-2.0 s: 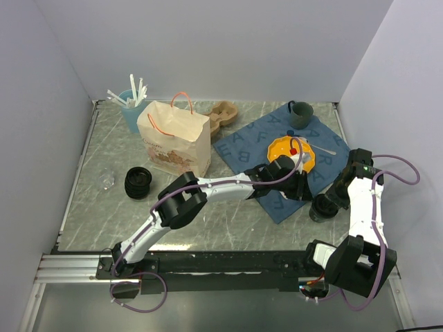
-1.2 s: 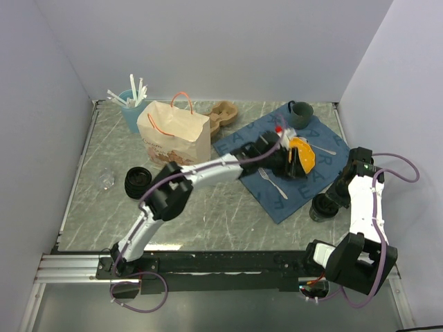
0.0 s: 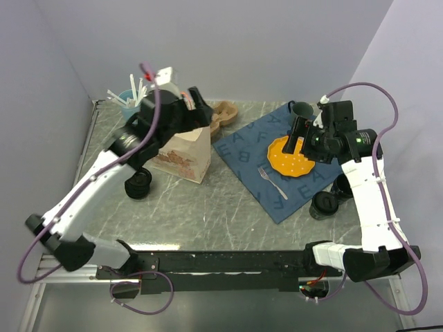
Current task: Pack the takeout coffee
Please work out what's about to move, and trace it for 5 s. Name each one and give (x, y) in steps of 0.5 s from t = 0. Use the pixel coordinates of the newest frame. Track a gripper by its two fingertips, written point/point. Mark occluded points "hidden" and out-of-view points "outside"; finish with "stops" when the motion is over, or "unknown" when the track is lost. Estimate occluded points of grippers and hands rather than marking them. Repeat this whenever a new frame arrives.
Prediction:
paper bag with orange handles: (176, 141) (176, 141) (176, 141) (176, 141) (176, 141) (176, 141) (181, 149) (195, 174) (204, 193) stops
robot's left gripper: (185, 115)/(211, 110) (136, 121)/(159, 107) (146, 135)/(166, 120) (144, 141)/(170, 130) (137, 143)/(165, 136) (110, 124)/(141, 113) (109, 130)/(140, 122) (124, 130)/(154, 124) (136, 130)/(165, 127) (163, 121)/(188, 119) (182, 110)/(201, 104)
robot's right gripper: (285, 150)/(309, 157) (274, 150)/(296, 155) (245, 142)/(268, 146) (208, 118)/(228, 129) (190, 127)/(208, 135) (198, 133)/(202, 134) (200, 136)/(200, 136) (224, 159)/(224, 159) (239, 177)/(240, 178) (244, 174)/(255, 175) (248, 170)/(274, 172)

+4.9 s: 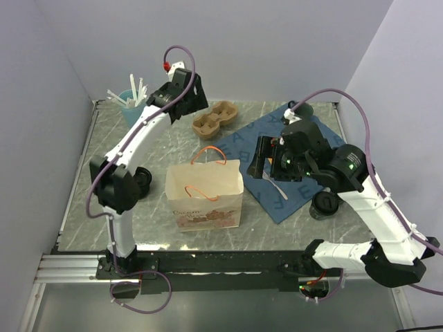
robot's left gripper: (181, 110)/(201, 103) (190, 109)/(205, 107) (200, 115)/(211, 119) (211, 109)/(219, 114) (211, 113)/(219, 117) (212, 112)/(219, 117) (214, 113)/(221, 118) (211, 114)/(219, 118) stops
robot's right gripper: (249, 171)/(274, 173) (232, 156)/(259, 157) (241, 162)/(267, 159) (266, 166)/(290, 164) (262, 163)/(286, 161) (259, 160)/(282, 159) (259, 161)/(282, 160) (261, 162)/(284, 160) (261, 162)/(284, 160) (262, 166)/(285, 166) (263, 167)/(286, 167)

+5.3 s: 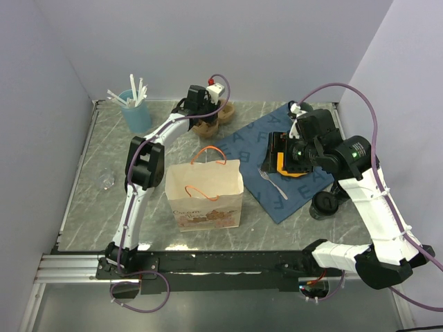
brown pulp cup carrier: (213, 118) (212, 116) (210, 114) (208, 113) (205, 111) (204, 105) (197, 96) (184, 99) (181, 128) (184, 148) (188, 158)
brown pulp cup carrier: (213, 120) (212, 119) (210, 118) (208, 118) (205, 118) stops
robot's left gripper: (212, 113)/(217, 116) (209, 113)/(215, 116) (207, 109)/(213, 111) (203, 108)/(209, 111) (202, 105)/(208, 108) (201, 99)/(208, 102) (205, 79)/(212, 82) (178, 93)/(186, 98) (177, 131)/(184, 138) (181, 141)/(187, 148) (188, 154)/(192, 161)
robot's right gripper: (263, 167)/(286, 167) (262, 167)/(285, 167) (262, 168)/(285, 169) (261, 169)/(284, 170) (261, 170)/(283, 171) (261, 168)/(283, 169) (251, 149)/(271, 143) (233, 165)/(241, 148) (225, 165)/(231, 150) (223, 153)/(227, 146) (222, 150)/(225, 145)

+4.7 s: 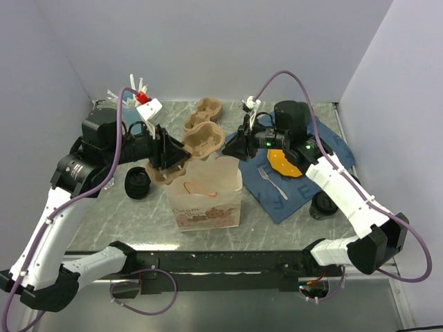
brown pulp cup carrier: (186, 153) (190, 163) (193, 161) (195, 162) (196, 163) (200, 165) (204, 171) (205, 173) (206, 175) (207, 176) (208, 178)
robot's left gripper: (184, 147)/(189, 153) (190, 157)/(194, 164) (193, 156)/(196, 163) (194, 158)/(197, 166) (197, 159)/(199, 167) (200, 161)/(202, 169) (203, 166)/(204, 174) (202, 168)/(203, 176) (206, 169)/(206, 177) (209, 168)/(210, 176) (210, 171)/(210, 180)
robot's right gripper: (222, 150)/(225, 145) (221, 149)/(224, 145) (221, 150)/(224, 145) (222, 151)/(225, 146) (222, 151)/(226, 147) (226, 150)/(234, 144) (236, 158)/(246, 154) (241, 159)/(252, 160) (241, 167)/(250, 169) (239, 165)/(247, 167) (238, 159)/(246, 160)

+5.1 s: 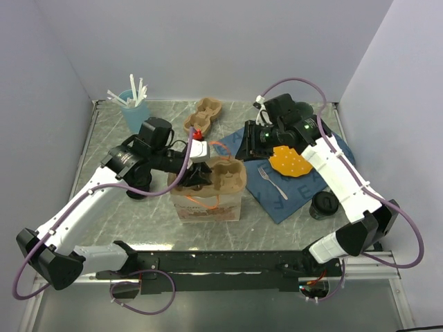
paper bag with orange handles: (208, 189) (205, 189) (203, 190) (200, 191) (198, 192) (198, 192) (196, 192) (196, 193) (196, 195) stops
brown pulp cup carrier: (208, 178) (205, 178) (202, 177) (200, 177) (198, 178) (197, 178) (194, 178) (193, 178) (194, 182) (195, 188) (196, 194)
robot's left gripper: (211, 173)/(211, 182) (207, 172)/(208, 181) (203, 172)/(204, 181) (201, 174)/(202, 182) (200, 174)/(201, 183) (197, 175)/(199, 183) (194, 173)/(196, 181) (193, 172)/(195, 180) (194, 177)/(195, 186) (194, 187)/(196, 195) (195, 185)/(197, 196)
robot's right gripper: (236, 158)/(244, 159) (236, 158)/(243, 158) (236, 158)/(243, 158) (235, 157)/(243, 158) (233, 179)/(242, 179) (229, 188)/(234, 188) (232, 188)/(235, 188) (232, 189)/(236, 189) (230, 185)/(235, 185) stops

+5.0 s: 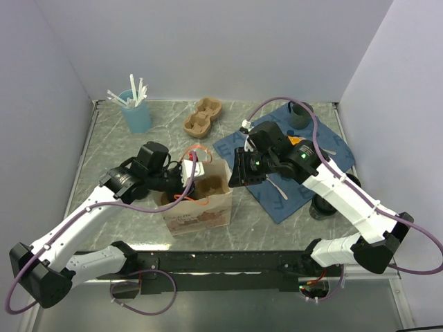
brown pulp cup carrier: (196, 194) (196, 205) hidden hidden hidden hidden hidden hidden hidden hidden hidden
robot's left gripper: (194, 185)/(197, 198) (186, 169)/(195, 192) (170, 153)/(188, 175) (133, 155)/(161, 156) (140, 174)/(157, 170) (159, 180)/(166, 179) (170, 169)/(179, 167) (137, 168)/(155, 161) (140, 185)/(153, 179) (161, 168)/(161, 168) (147, 170)/(172, 166)
robot's right gripper: (230, 184)/(235, 184) (229, 184)/(235, 184) (225, 177)/(237, 176) (232, 157)/(254, 157) (244, 163)/(268, 164) (255, 166)/(279, 169) (257, 170)/(280, 170) (258, 166)/(280, 168) (255, 169)/(277, 171) (267, 169)/(291, 173) (313, 176)/(335, 190)

